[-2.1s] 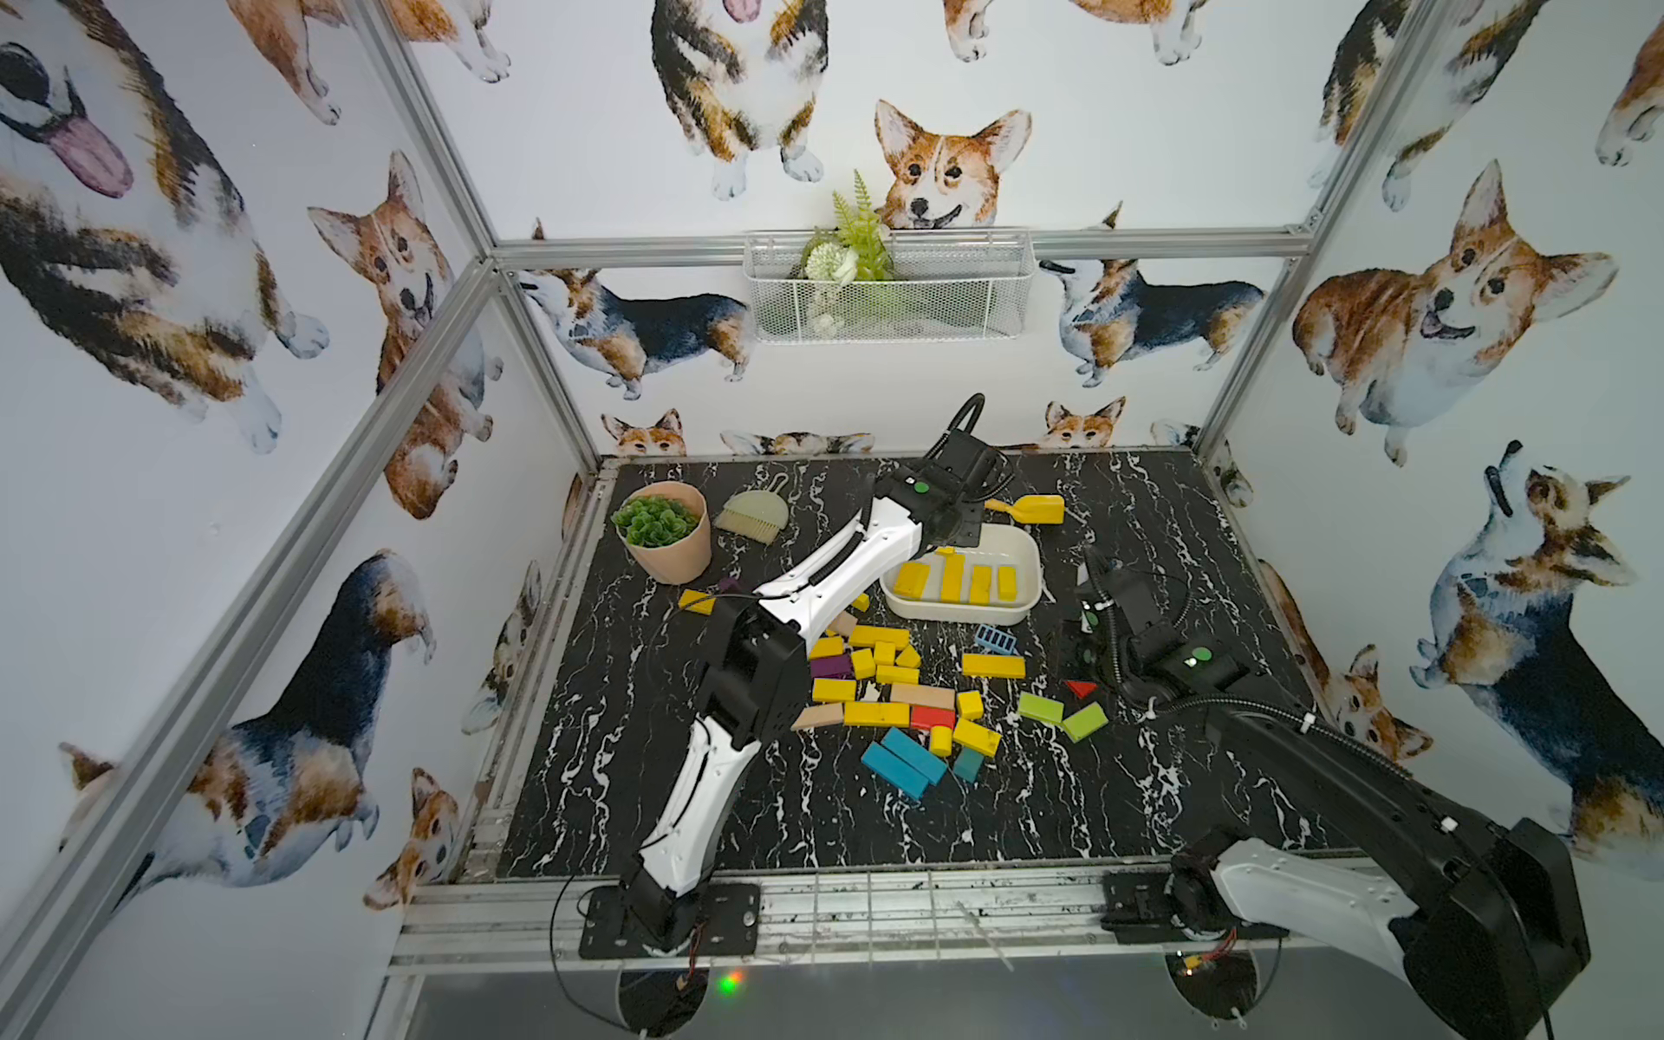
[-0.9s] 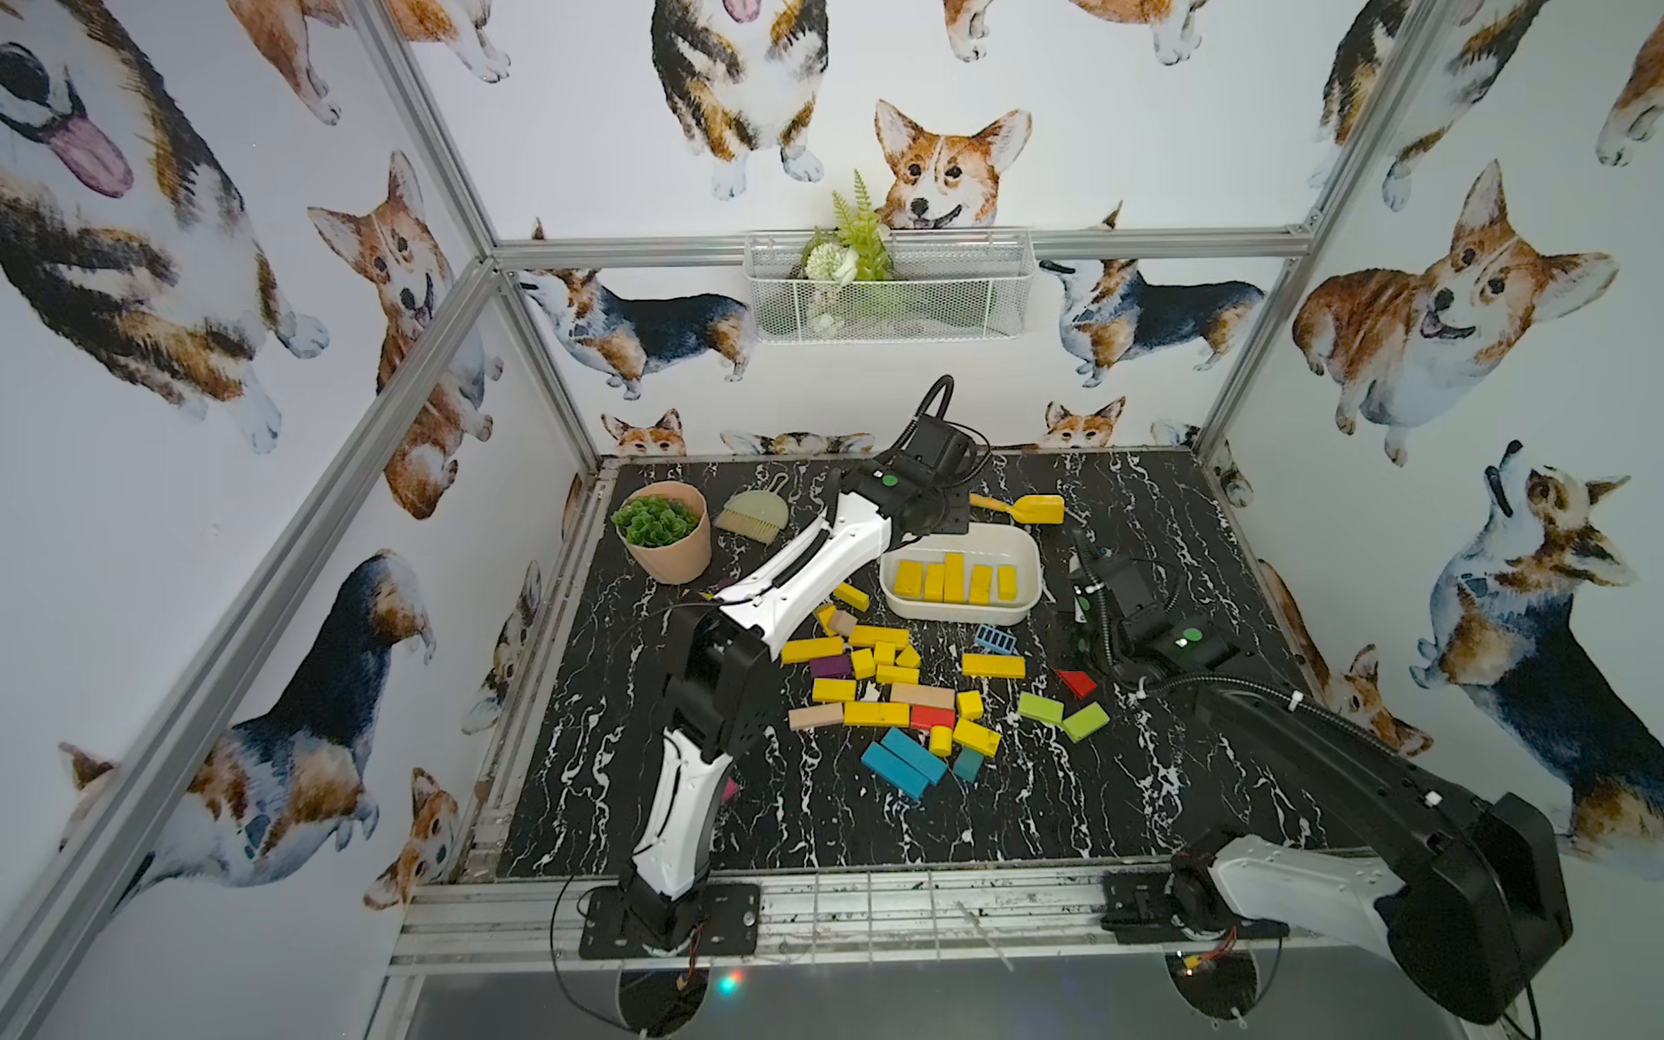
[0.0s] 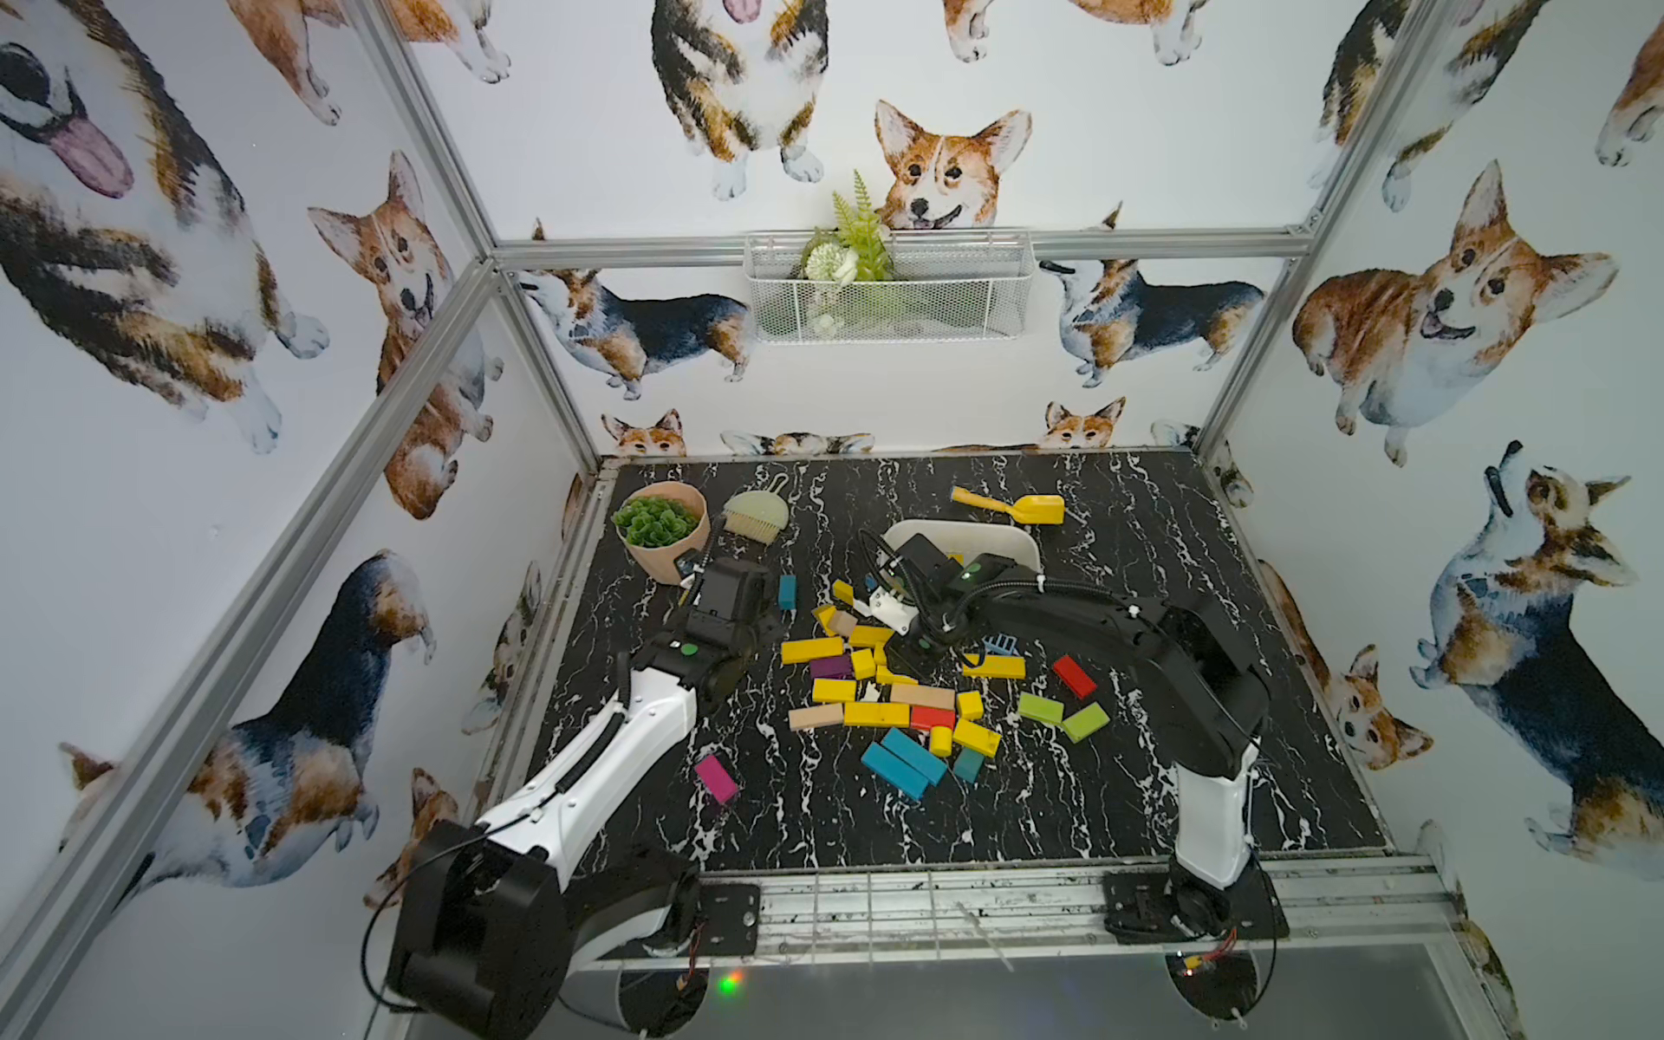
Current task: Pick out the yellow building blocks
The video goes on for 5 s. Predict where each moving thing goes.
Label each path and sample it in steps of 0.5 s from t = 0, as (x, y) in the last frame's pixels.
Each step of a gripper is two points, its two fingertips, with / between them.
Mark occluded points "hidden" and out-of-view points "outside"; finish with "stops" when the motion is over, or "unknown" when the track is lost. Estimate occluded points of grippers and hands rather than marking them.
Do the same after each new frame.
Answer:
yellow block: (897, 676) hidden hidden hidden hidden hidden (983, 577) stops
left gripper: (725, 627)/(759, 634) (730, 624)/(764, 632) (726, 625)/(760, 633) (722, 628)/(756, 636) (721, 628)/(755, 635) (737, 607)/(771, 612) (717, 589)/(750, 596) (698, 581)/(730, 589) (705, 575)/(736, 582) (703, 583)/(734, 591) (669, 614)/(694, 628)
right gripper: (902, 684)/(907, 655) (894, 688)/(900, 664) (909, 666)/(913, 645) (947, 616)/(948, 593) (968, 588)/(968, 564) (980, 589)/(980, 560) (999, 605)/(999, 572) (1012, 619)/(1012, 585) (1014, 621)/(1014, 588) stops

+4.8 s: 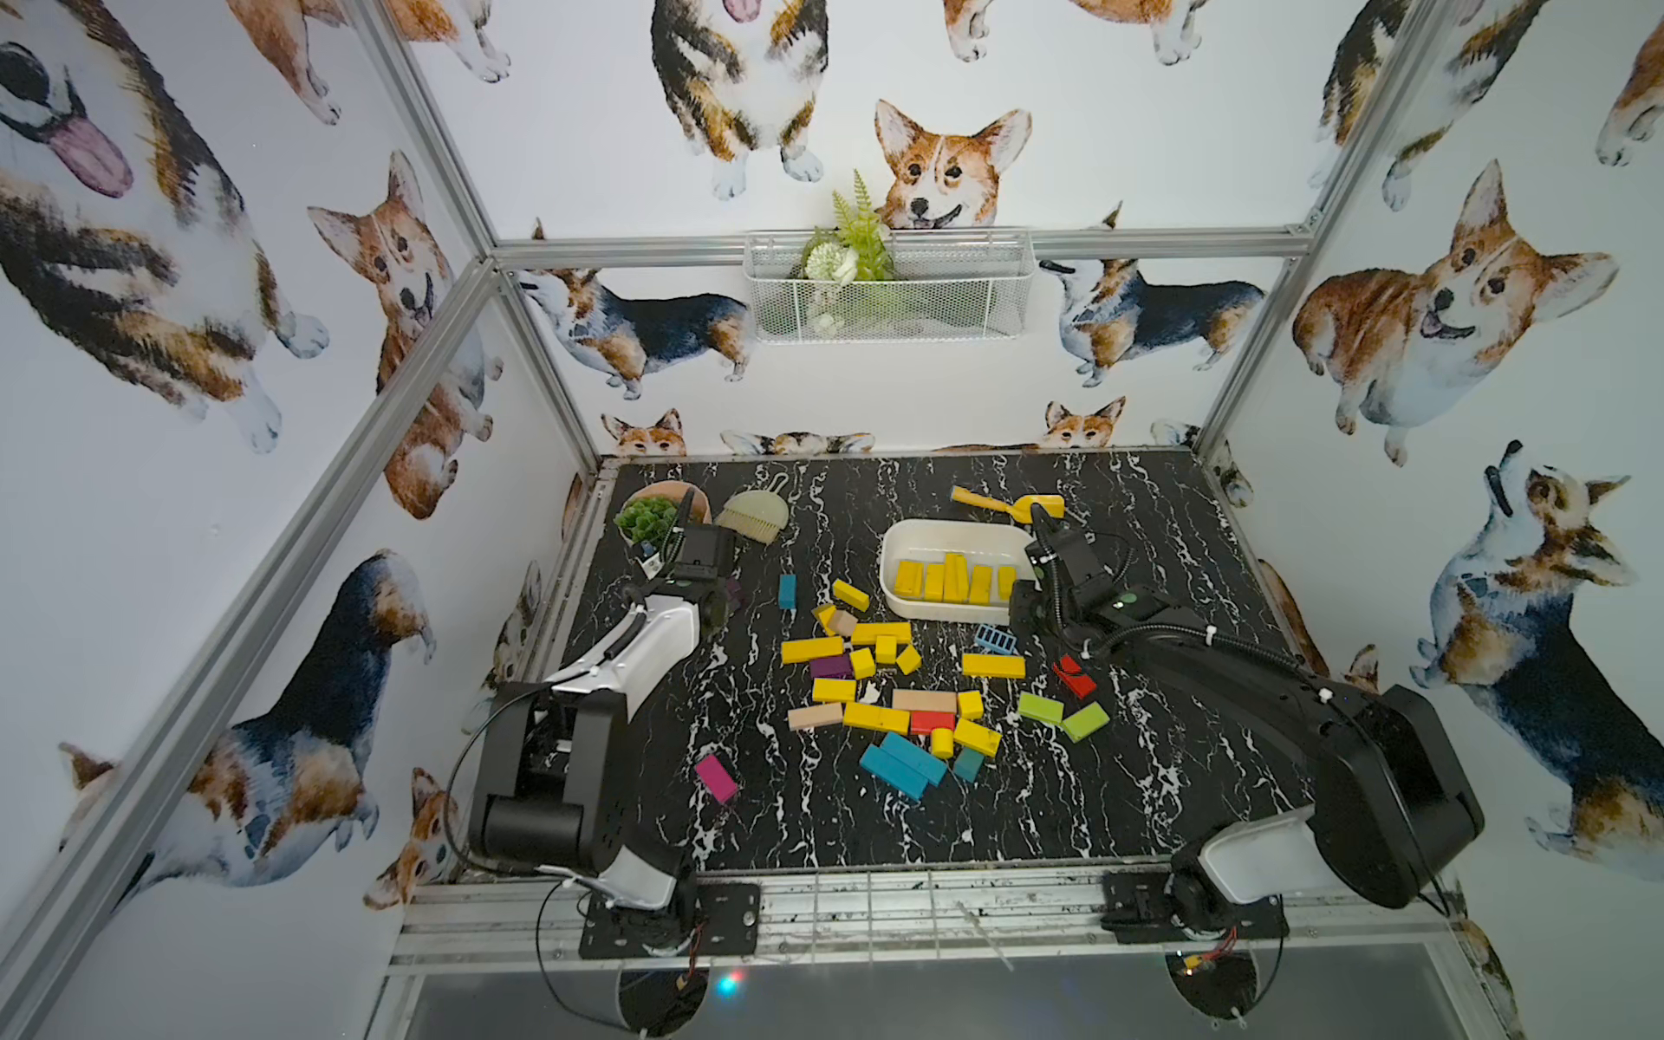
yellow block: hidden (697, 601) (697, 601) (697, 601) (746, 613) (771, 620) (777, 621) (781, 621) (784, 621) (784, 620) hidden
left gripper: (692, 601)/(723, 608) (634, 635)/(652, 657) (627, 601)/(633, 629) (651, 591)/(656, 619) (712, 597)/(709, 627) (736, 606)/(743, 633) (757, 604)/(782, 618) (764, 608)/(794, 619) (768, 611)/(792, 621) (770, 609)/(790, 620) (790, 577)/(811, 585)
right gripper: (1019, 629)/(1019, 595) (1024, 634)/(1024, 600) (1024, 637)/(1024, 603) (1020, 632)/(1020, 598) (1023, 640)/(1023, 607) (1029, 648)/(1029, 615) (1032, 650)/(1032, 616) (1043, 659)/(1043, 625) stops

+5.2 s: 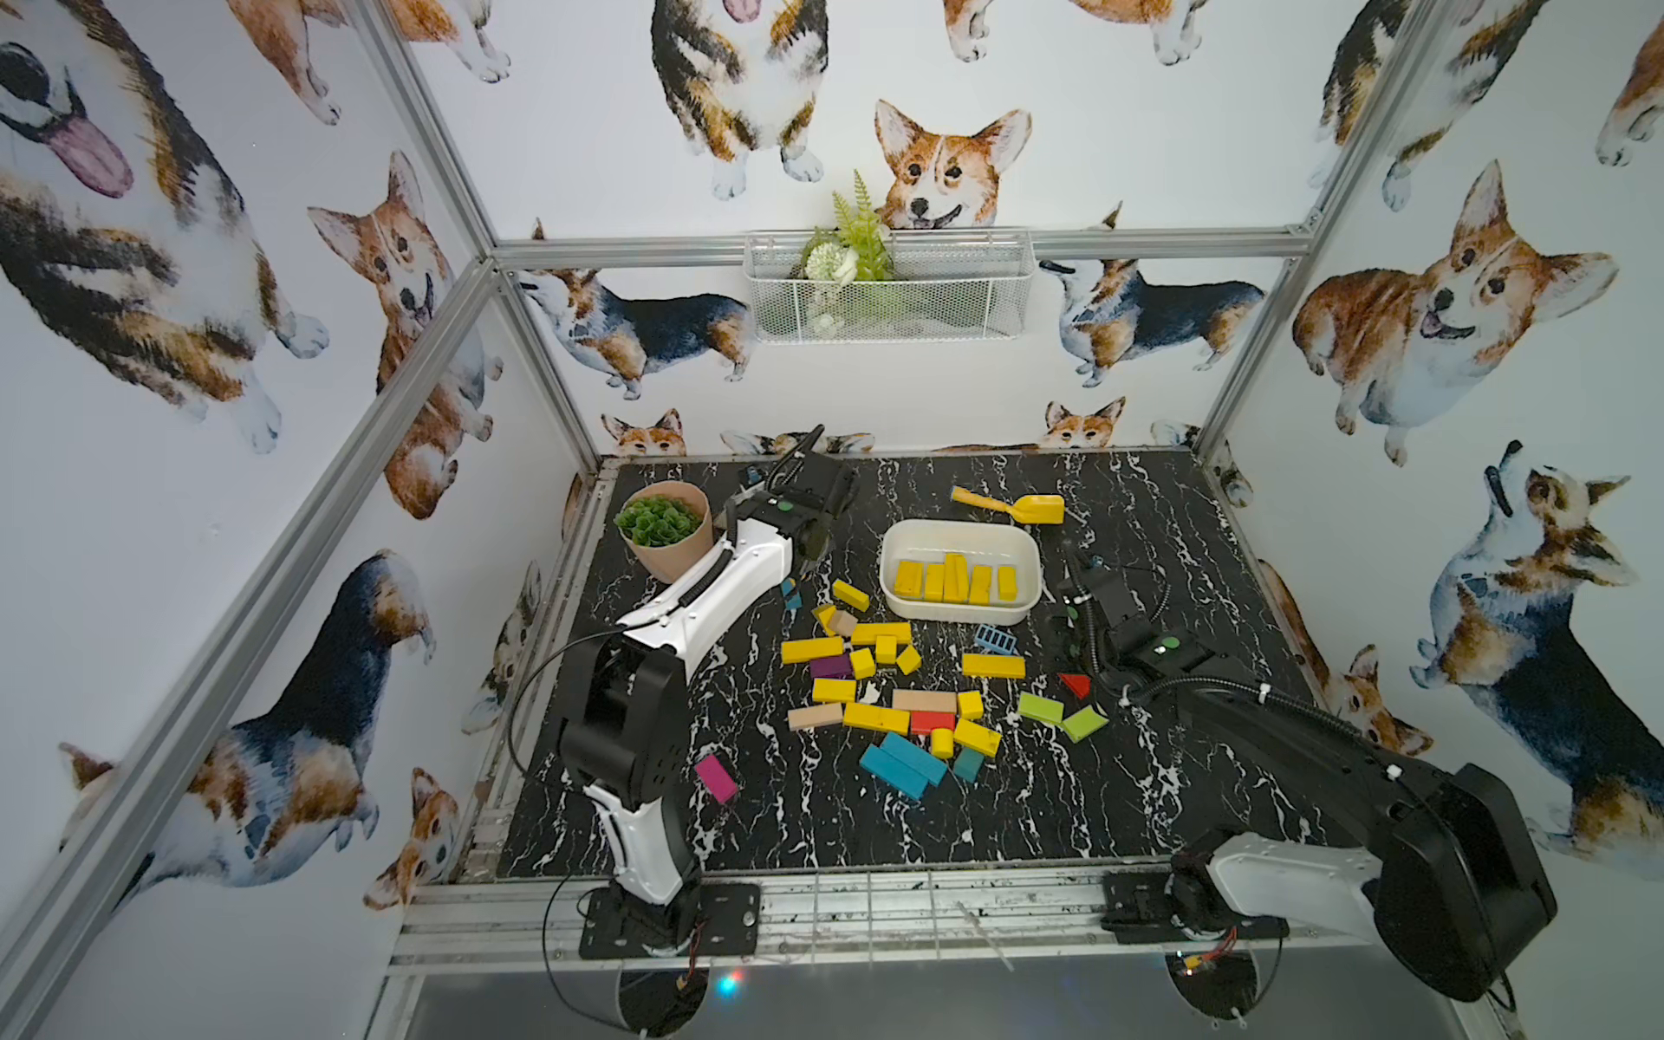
long yellow block: (876, 718) (876, 718) (876, 718) (876, 718) (876, 718) (876, 718) hidden hidden hidden (952, 647) hidden
left gripper: (801, 559)/(822, 567) (910, 549)/(931, 554) (928, 572)/(952, 575) (873, 566)/(903, 572) (799, 577)/(833, 585) (700, 650)/(734, 658) (658, 682)/(692, 690) (653, 686)/(687, 694) (657, 677)/(691, 685) (670, 652)/(704, 660) (676, 645)/(709, 653)
right gripper: (1050, 663)/(1050, 629) (1056, 666)/(1056, 632) (1056, 666)/(1056, 632) (1017, 668)/(1014, 636) (962, 677)/(958, 646) (886, 710)/(893, 681) (869, 725)/(877, 696) (866, 725)/(871, 704) (876, 711)/(881, 690) (947, 656)/(949, 636) (976, 587)/(976, 564)

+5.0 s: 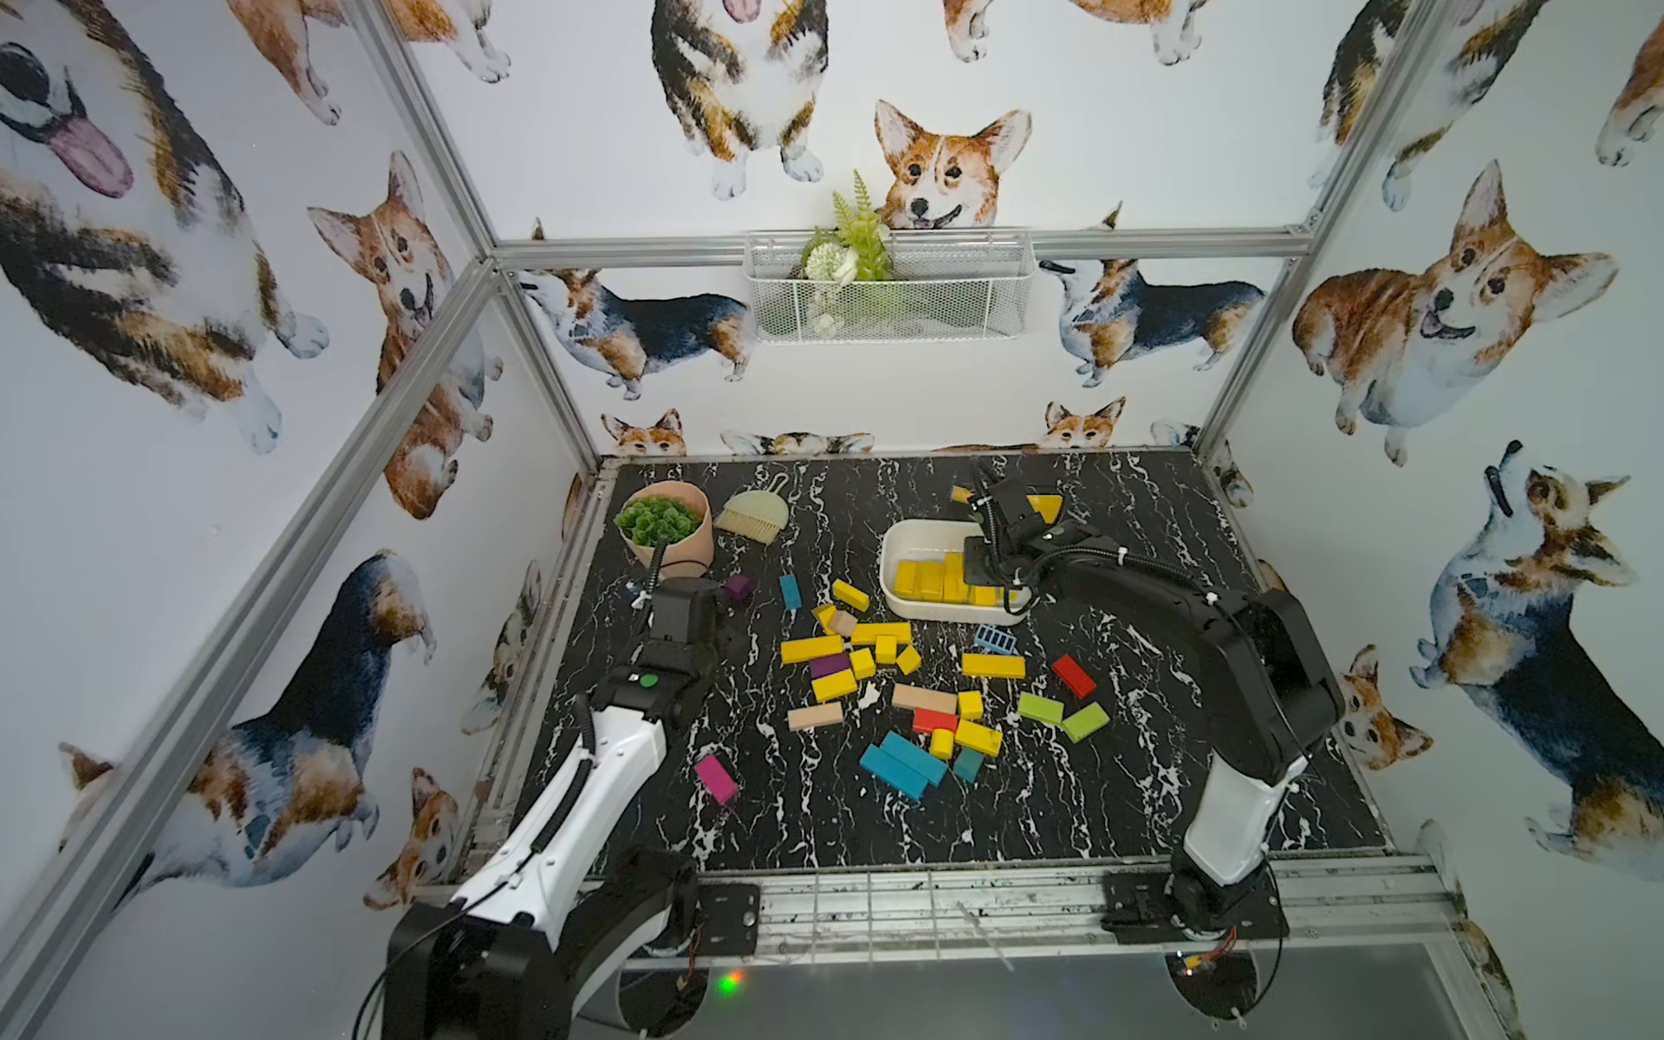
left gripper: (676, 645)/(710, 653) (692, 634)/(725, 642) (739, 639)/(768, 638) (798, 658)/(824, 634) (814, 679)/(850, 655) (829, 694)/(861, 673) (832, 697)/(858, 679) (829, 710)/(850, 692) (857, 645)/(878, 628) (887, 597)/(907, 586) (904, 576)/(927, 572)
right gripper: (978, 582)/(978, 559) (978, 580)/(978, 556) (988, 590)/(988, 560) (1014, 616)/(1014, 582) (1022, 632)/(1022, 598) (1022, 634)/(1022, 601) (1022, 634)/(1022, 601) (1024, 634)/(1024, 601) (1030, 638)/(1030, 604) (1039, 642)/(1039, 608) (1050, 646)/(1050, 612)

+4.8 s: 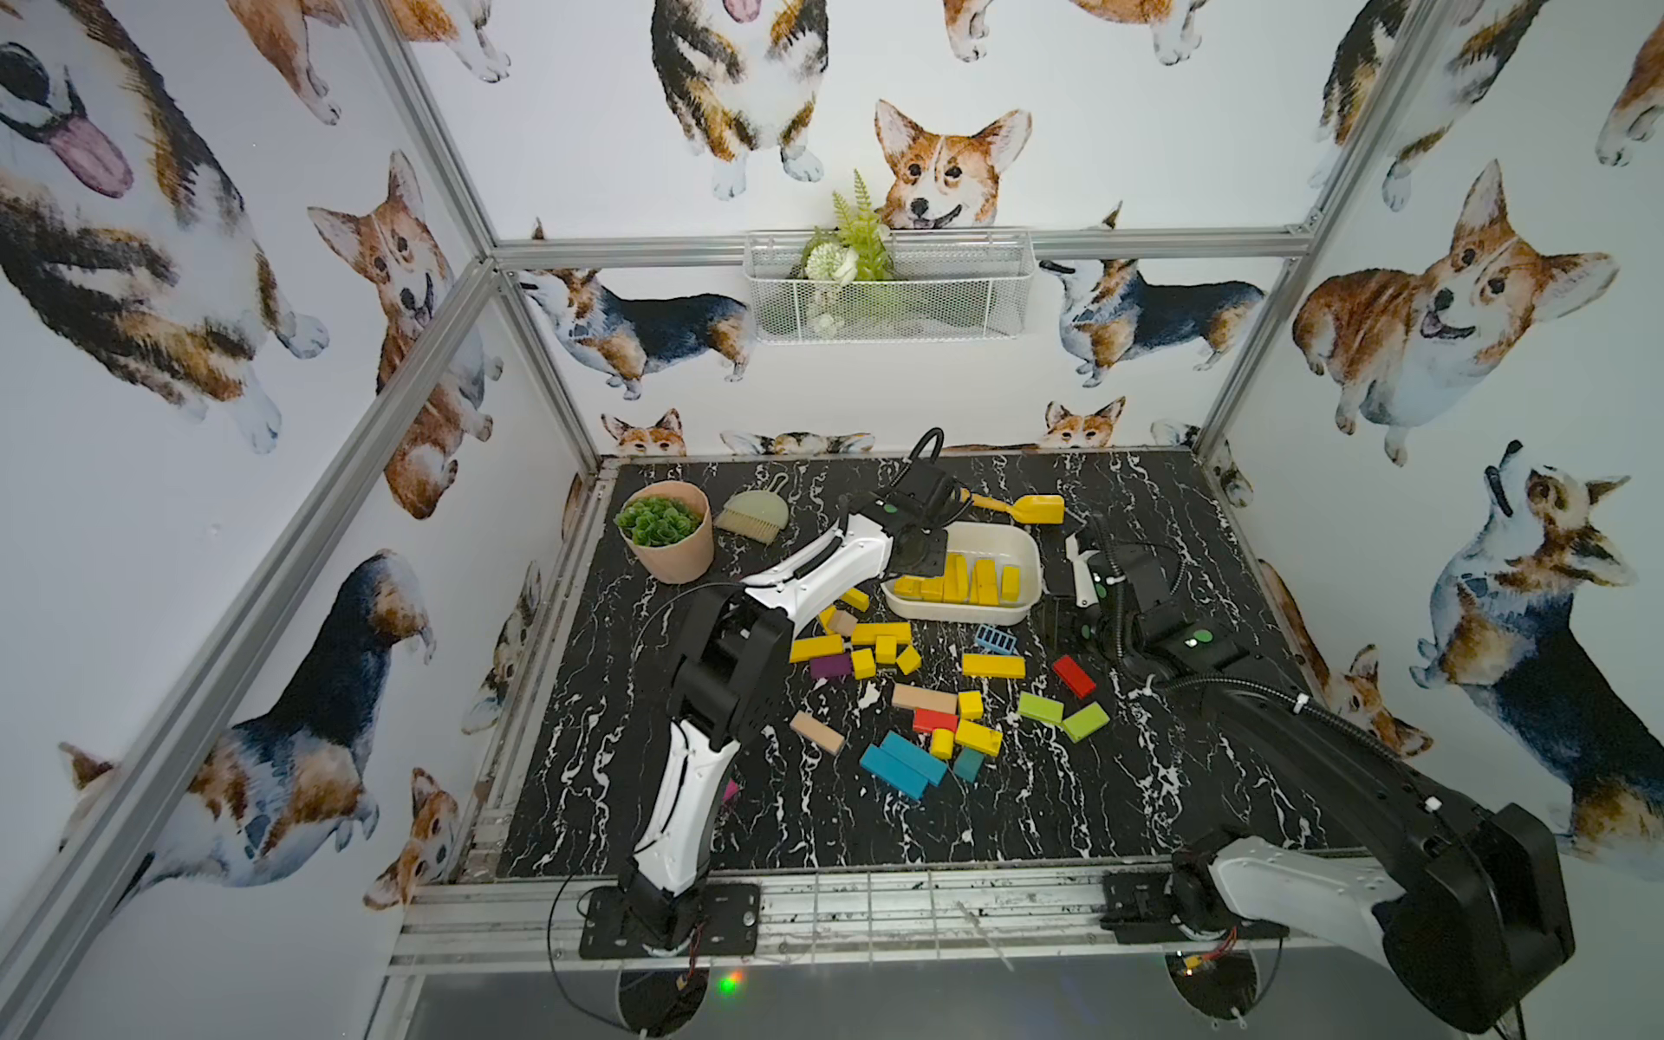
small yellow cube: (970, 705) (970, 705) (970, 705) (970, 705) (970, 705) (970, 705) hidden hidden hidden hidden (1006, 564)
left gripper: (905, 575)/(926, 569) (903, 578)/(929, 575) (887, 567)/(918, 565) (851, 595)/(885, 592) (831, 619)/(865, 617) (826, 620)/(859, 620) (823, 621)/(856, 621) (818, 623)/(852, 623) (810, 634)/(843, 634) (799, 648)/(833, 648) (794, 652)/(828, 652)
right gripper: (1045, 645)/(1045, 611) (1056, 649)/(1056, 615) (1044, 656)/(1042, 622) (1006, 693)/(1000, 661) (976, 715)/(972, 684) (965, 715)/(965, 686) (966, 713)/(966, 691) (978, 691)/(978, 670) (992, 626)/(992, 605) (1000, 559)/(1000, 538) (998, 562)/(997, 538)

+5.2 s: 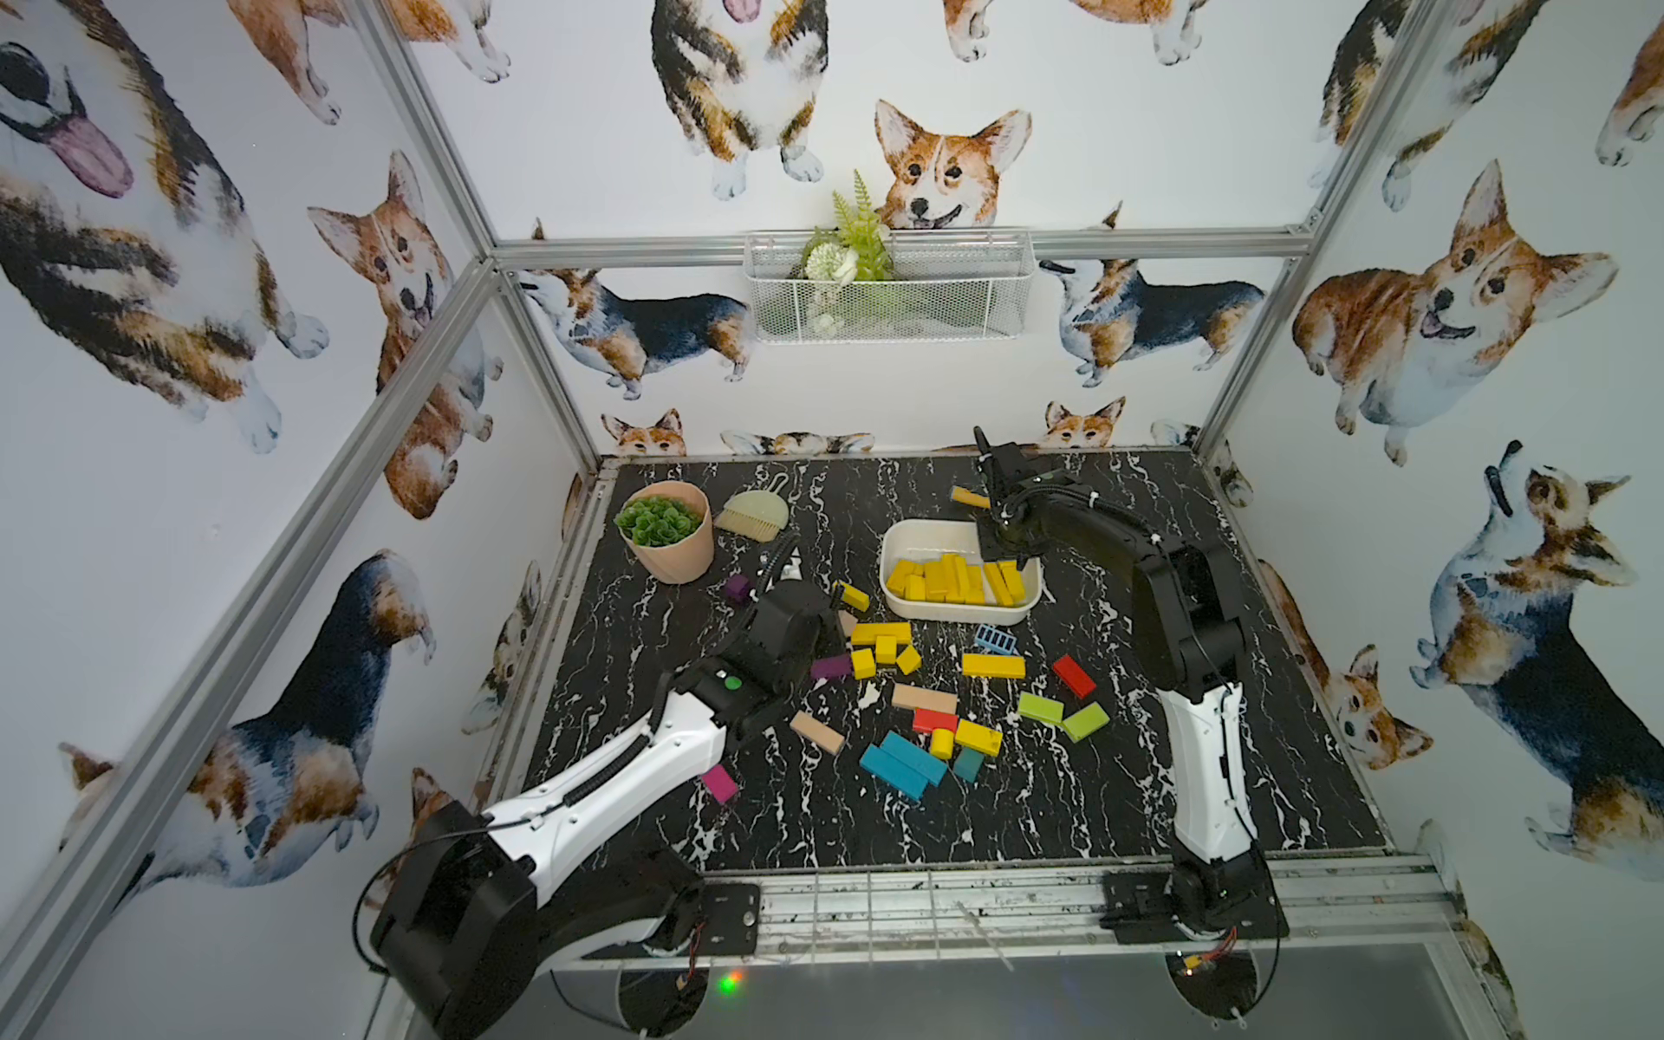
yellow block: (978, 738) (978, 738) (978, 738) (978, 738) (978, 738) hidden hidden hidden hidden hidden (972, 585)
left gripper: (793, 653)/(827, 653) (798, 650)/(832, 650) (790, 648)/(824, 648) (781, 651)/(815, 651) (775, 656)/(809, 656) (771, 658)/(805, 658) (769, 659)/(803, 659) (766, 664)/(800, 664) (763, 667)/(796, 667) (773, 659)/(807, 659) (783, 653)/(816, 653)
right gripper: (998, 564)/(996, 538) (1006, 567)/(1004, 536) (1007, 651)/(1008, 619) (993, 722)/(1001, 691) (981, 742)/(990, 714) (975, 746)/(984, 722) (975, 716)/(982, 695) (977, 622)/(980, 601) (975, 598)/(978, 577) (983, 590)/(983, 561) (991, 582)/(991, 551)

